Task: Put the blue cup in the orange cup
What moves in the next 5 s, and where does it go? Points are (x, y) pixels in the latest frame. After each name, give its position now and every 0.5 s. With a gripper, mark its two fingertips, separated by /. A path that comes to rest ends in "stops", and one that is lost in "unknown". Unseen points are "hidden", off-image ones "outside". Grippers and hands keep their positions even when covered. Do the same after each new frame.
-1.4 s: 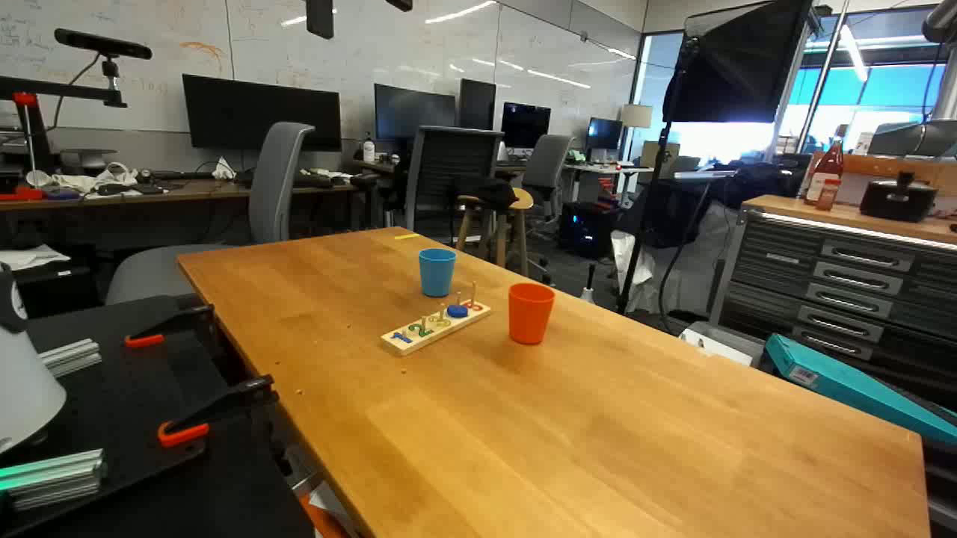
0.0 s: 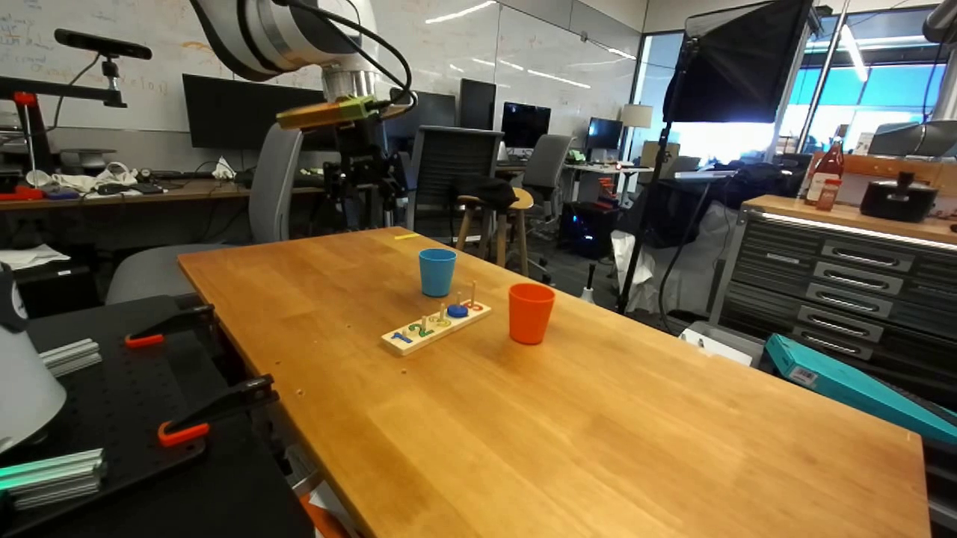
blue plastic cup: (437, 272) (437, 272) (437, 272) (433, 273) (429, 273) (457, 260) (514, 238) (525, 253) (529, 275) (531, 286) (534, 297)
gripper: (399, 223)/(354, 227) (429, 247)/(389, 247) (440, 252)/(403, 251) (422, 270)/(405, 269) (417, 272)/(414, 272) (442, 260)/(439, 260) (502, 234)/(499, 235) (527, 249)/(524, 249) (515, 272)/(512, 272) (517, 270)/(502, 270) (510, 236)/(471, 232)

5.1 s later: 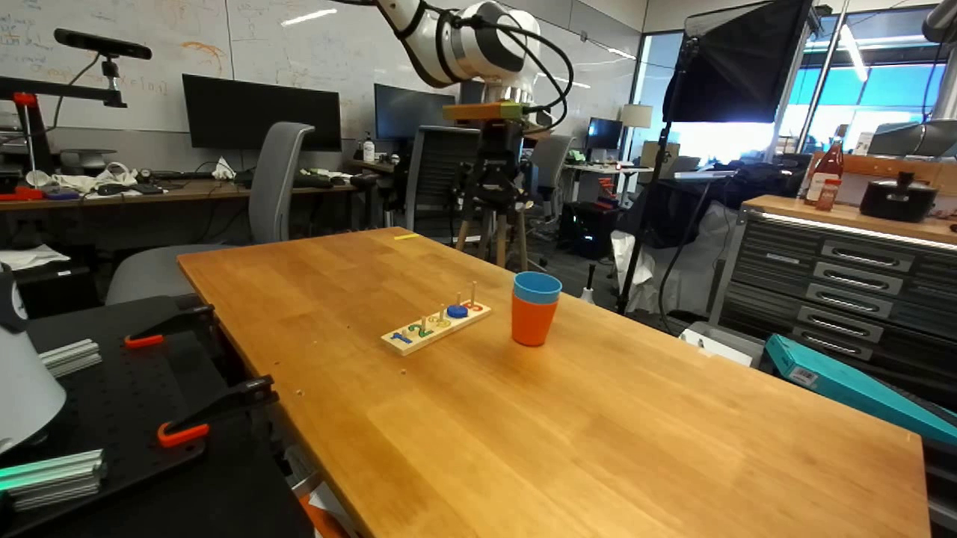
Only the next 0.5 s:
gripper: (512, 227)/(469, 224) (520, 162)/(472, 163)

